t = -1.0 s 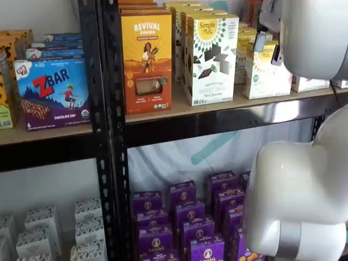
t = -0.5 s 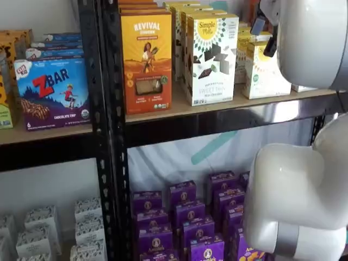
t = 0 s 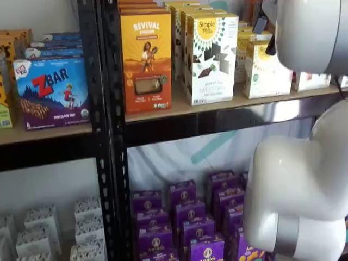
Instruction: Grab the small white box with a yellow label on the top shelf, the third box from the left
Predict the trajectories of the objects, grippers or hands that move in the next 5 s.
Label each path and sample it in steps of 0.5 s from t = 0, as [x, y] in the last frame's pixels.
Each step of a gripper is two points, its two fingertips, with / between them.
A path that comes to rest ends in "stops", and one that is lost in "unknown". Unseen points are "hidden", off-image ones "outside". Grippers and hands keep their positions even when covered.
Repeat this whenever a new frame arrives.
small white box with yellow label: [268, 71] [268, 71] [268, 71] [268, 71] [268, 71] [269, 71] [270, 71] [272, 71] [275, 71] [279, 77] [280, 80]
robot gripper: [257, 33]/[270, 54] [259, 38]/[272, 58] [260, 44]/[274, 64] [262, 47]/[276, 66] [263, 50]/[273, 69] [265, 54]/[271, 69] [265, 57]/[269, 69] [268, 57]/[272, 69] [270, 57]/[274, 68] [273, 63]/[277, 75] [275, 66]/[279, 78]

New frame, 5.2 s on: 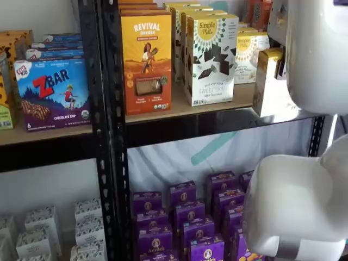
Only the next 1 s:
small white box with yellow label: [281, 82] [284, 87] [286, 94]
robot gripper: [275, 67]/[280, 79] [276, 73]/[281, 85] [277, 80]/[281, 92]

